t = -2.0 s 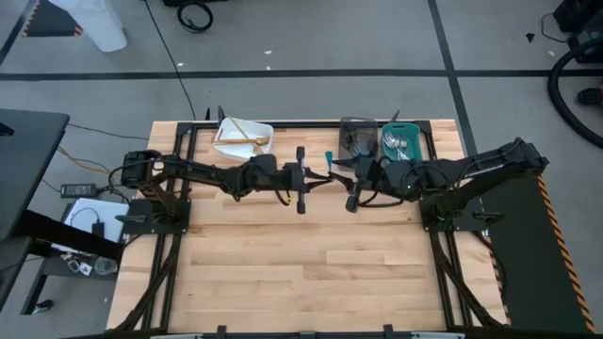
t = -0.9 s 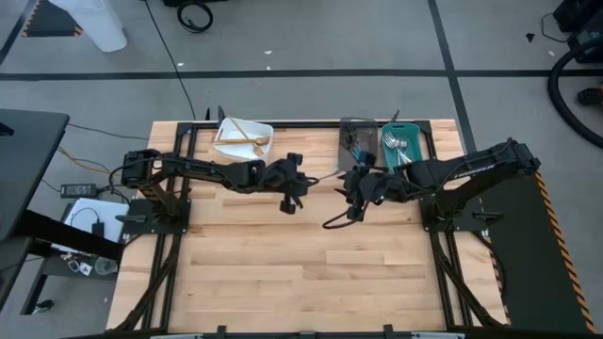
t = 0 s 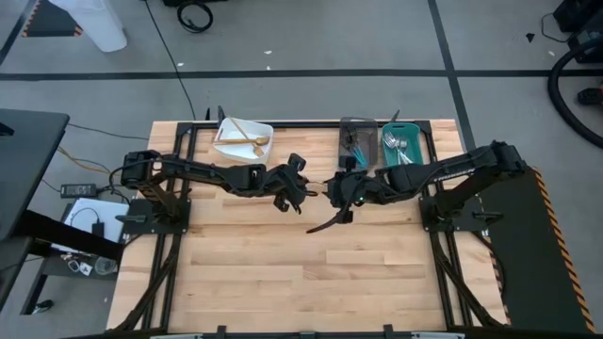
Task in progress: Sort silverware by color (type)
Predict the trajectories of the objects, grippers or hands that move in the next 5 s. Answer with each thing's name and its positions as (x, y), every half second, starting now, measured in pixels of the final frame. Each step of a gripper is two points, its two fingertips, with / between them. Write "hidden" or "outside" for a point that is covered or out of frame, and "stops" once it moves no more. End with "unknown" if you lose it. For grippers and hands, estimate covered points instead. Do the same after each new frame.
teal-handled utensil: (323, 189) (323, 187) (323, 187) (325, 186) (339, 167) (352, 154) hidden hidden (355, 150) stops
robot's left gripper: (308, 181)/(307, 181) (308, 180)/(308, 180) (308, 180)/(308, 180) (310, 175)/(307, 183) (305, 180)/(304, 190) (308, 194)/(308, 203) (316, 213)/(314, 222) stops
robot's right gripper: (323, 192)/(323, 183) (327, 187)/(327, 183) (327, 185)/(327, 185) (328, 187)/(328, 187) (345, 171)/(346, 171) (355, 159)/(355, 158) (359, 148)/(359, 148) (361, 138)/(361, 138) (360, 140)/(360, 139) (358, 147)/(359, 143) (371, 154)/(375, 147)

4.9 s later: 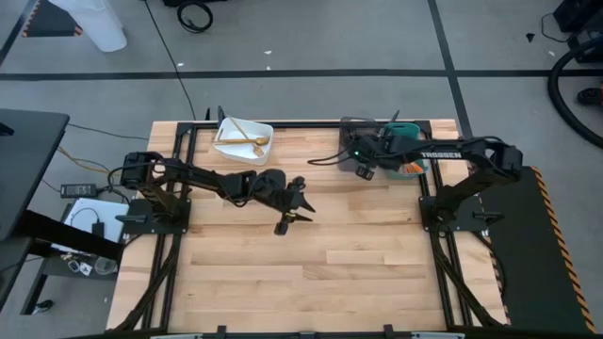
robot's left gripper: (315, 214)/(313, 222) (314, 210)/(311, 218) (312, 193)/(312, 201) (312, 192)/(311, 200) (312, 192)/(311, 200) (313, 188)/(312, 196) (308, 181)/(308, 190) (308, 183)/(308, 192) (297, 175)/(298, 185) (274, 164)/(276, 174) (262, 163)/(265, 172)
robot's right gripper: (366, 152)/(369, 145) (369, 158)/(373, 151) (359, 152)/(364, 146) (347, 155)/(351, 149) (348, 156)/(352, 149) (339, 162)/(342, 156) (352, 163)/(354, 157) (363, 162)/(365, 156) (368, 162)/(370, 156) (385, 159)/(386, 153) (400, 158)/(400, 152)

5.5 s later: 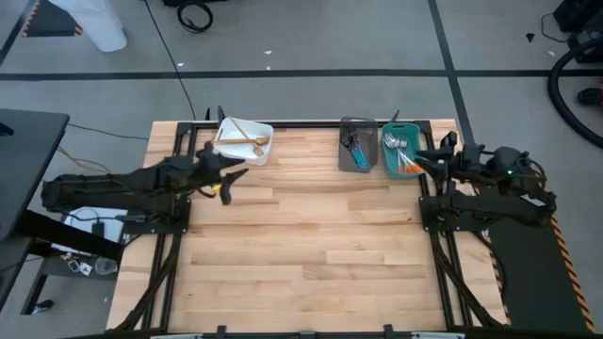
robot's left gripper: (247, 161)/(250, 169) (233, 159)/(236, 167) (226, 160)/(230, 167) (231, 168)/(234, 176) (237, 186)/(237, 194) (234, 182)/(235, 190) stops
robot's right gripper: (414, 159)/(414, 153) (399, 166)/(400, 161) (392, 166)/(393, 161) (380, 180)/(379, 175) (375, 187)/(374, 183) stops

